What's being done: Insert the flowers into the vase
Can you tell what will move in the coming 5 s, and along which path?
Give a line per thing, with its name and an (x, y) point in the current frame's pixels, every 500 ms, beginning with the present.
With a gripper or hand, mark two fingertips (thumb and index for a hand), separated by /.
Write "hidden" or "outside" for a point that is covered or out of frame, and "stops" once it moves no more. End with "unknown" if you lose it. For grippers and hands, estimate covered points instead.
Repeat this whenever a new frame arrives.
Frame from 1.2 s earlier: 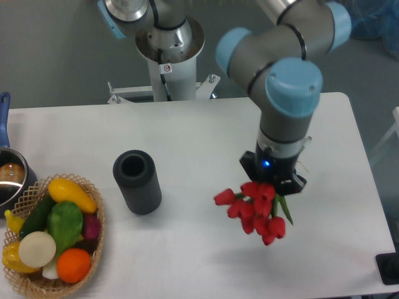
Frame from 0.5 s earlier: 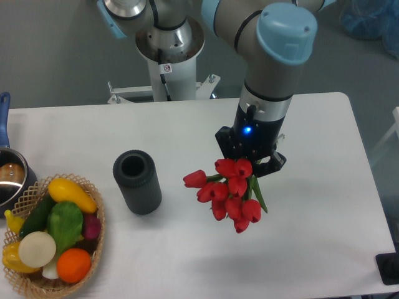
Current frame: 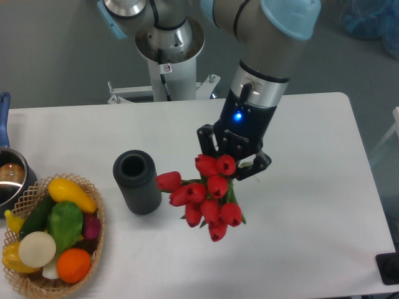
red tulip bouquet: (205, 195) (155, 185) (105, 175) (81, 151) (56, 148) (48, 133) (53, 110) (71, 102) (93, 100) (97, 104) (98, 109)
gripper: (216, 188)/(213, 186) (161, 194)/(158, 192) (120, 181)/(117, 178) (97, 159)/(93, 155) (75, 159)/(70, 153) (64, 143)/(59, 137) (69, 121)/(64, 114) (89, 111)/(83, 105) (107, 113)/(101, 107) (112, 116)/(106, 110) (111, 120)/(105, 114)

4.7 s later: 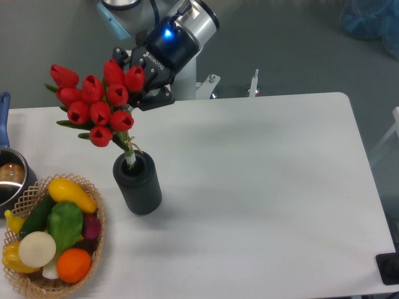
red tulip bouquet: (98, 107) (99, 111) (100, 121) (102, 130) (104, 138) (101, 147) (100, 156) (103, 152) (107, 148) stops
human hand: outside outside outside outside outside outside outside outside outside (108, 290)/(91, 283) (121, 244)/(86, 229)
gripper: (111, 118)/(105, 112) (111, 122)/(105, 115) (113, 131)/(106, 124) (114, 138)/(108, 131) (117, 147)/(111, 140) (112, 159)/(106, 152) (115, 166)/(107, 156) (124, 171)/(104, 144) (131, 162)/(106, 133) (149, 155)/(123, 130) (189, 141)/(162, 123)

